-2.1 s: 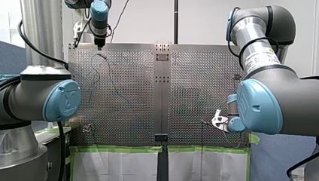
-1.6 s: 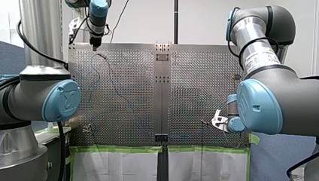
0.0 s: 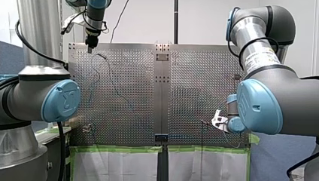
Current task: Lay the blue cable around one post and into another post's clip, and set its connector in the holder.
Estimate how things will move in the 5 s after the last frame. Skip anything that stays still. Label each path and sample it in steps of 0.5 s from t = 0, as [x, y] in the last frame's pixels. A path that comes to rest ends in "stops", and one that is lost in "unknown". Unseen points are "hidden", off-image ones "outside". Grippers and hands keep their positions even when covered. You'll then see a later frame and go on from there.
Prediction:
robot's left gripper: [91, 49] [91, 48] [100, 44] [114, 50] [127, 62] [145, 74] [155, 89] [180, 88] [195, 88] [190, 88] [192, 94]
robot's right gripper: [227, 128] [227, 128] [227, 128] [228, 128] [228, 128] [228, 128] [232, 128] [229, 125] [229, 124] [229, 120] [228, 120]

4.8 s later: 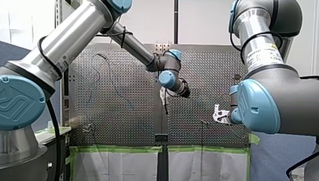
robot's left gripper: [188, 93] [194, 103] [192, 119] [193, 131] [189, 139] [176, 154] [174, 174] [176, 160] [183, 140] stops

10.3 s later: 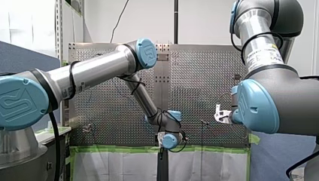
robot's left gripper: [183, 135] [183, 135] [185, 133] [189, 128] [192, 132] [189, 131] [187, 130] [189, 130] [189, 129] stops
robot's right gripper: [230, 119] [231, 119] [236, 121] [236, 120] [236, 121] [239, 121] stops

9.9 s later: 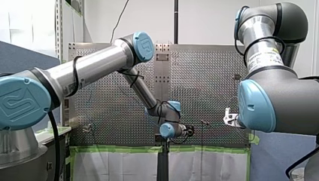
robot's left gripper: [194, 131] [195, 133] [192, 127] [193, 127] [193, 127] [192, 127] [189, 121] [182, 108] [177, 98] [167, 88] [155, 91]
robot's right gripper: [242, 123] [241, 123] [240, 123] [240, 123] [239, 123] [239, 124] [239, 124] [237, 124] stops

